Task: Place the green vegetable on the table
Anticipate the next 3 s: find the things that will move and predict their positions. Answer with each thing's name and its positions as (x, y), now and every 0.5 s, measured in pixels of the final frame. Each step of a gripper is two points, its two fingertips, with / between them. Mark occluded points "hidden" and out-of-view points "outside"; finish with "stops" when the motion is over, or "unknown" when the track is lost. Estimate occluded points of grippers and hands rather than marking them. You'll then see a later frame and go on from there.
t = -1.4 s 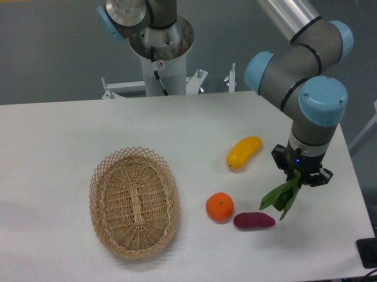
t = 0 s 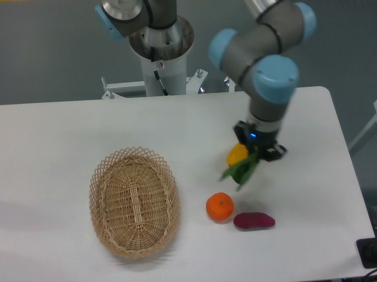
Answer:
green leafy vegetable: (246, 165) (215, 140) (187, 120) (183, 124) (189, 147) stops
gripper: (256, 157)/(255, 156) (212, 128)/(211, 127) (197, 115)/(194, 112) (195, 125)/(187, 114) (201, 129)/(183, 108) (213, 142)/(194, 121) (243, 168)/(220, 147)

